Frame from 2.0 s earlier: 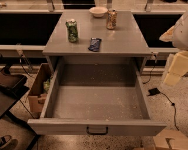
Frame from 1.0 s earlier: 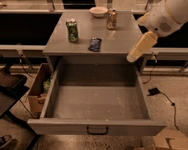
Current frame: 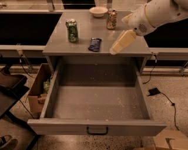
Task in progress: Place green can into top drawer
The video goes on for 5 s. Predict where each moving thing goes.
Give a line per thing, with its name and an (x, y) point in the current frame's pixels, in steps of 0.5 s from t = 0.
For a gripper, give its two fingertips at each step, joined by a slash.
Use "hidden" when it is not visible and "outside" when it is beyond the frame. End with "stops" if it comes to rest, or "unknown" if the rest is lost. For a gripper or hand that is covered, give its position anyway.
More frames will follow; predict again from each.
green soda can: (72, 31) (72, 31) (72, 31) (72, 31) (72, 31) (72, 31) (72, 31) (71, 31) (70, 31) (69, 32) (73, 25)
robot gripper with yellow fingers: (112, 52)/(123, 20) (101, 44)/(114, 17) (90, 36)/(105, 14) (80, 31)/(96, 12) (72, 32)/(86, 14) (65, 34)/(78, 17) (62, 35)/(73, 21) (63, 32)/(67, 23) (63, 31)/(65, 24) (62, 32)/(64, 25) (66, 25)/(68, 18)

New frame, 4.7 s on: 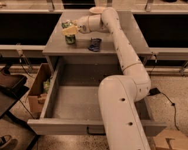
green soda can: (69, 32) (75, 22) hidden hidden (86, 11) (93, 54) (92, 76) (92, 76) (92, 77) (90, 81) (88, 83)
robot gripper with yellow fingers: (62, 32)/(64, 25) (67, 22)/(70, 15) outside outside (73, 2)/(78, 0) (81, 52)/(87, 43) (82, 77)/(87, 67) (83, 77)/(89, 67) (84, 78)/(92, 68) (82, 81)/(91, 72) (80, 84)/(88, 74)

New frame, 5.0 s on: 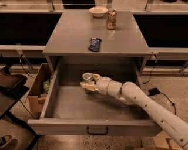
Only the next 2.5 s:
robot gripper with yellow fingers: (80, 84)/(88, 74) (79, 87)/(90, 73) (79, 92)/(96, 69) (87, 91)/(102, 68) (97, 83)/(111, 61) (105, 67)/(119, 41)

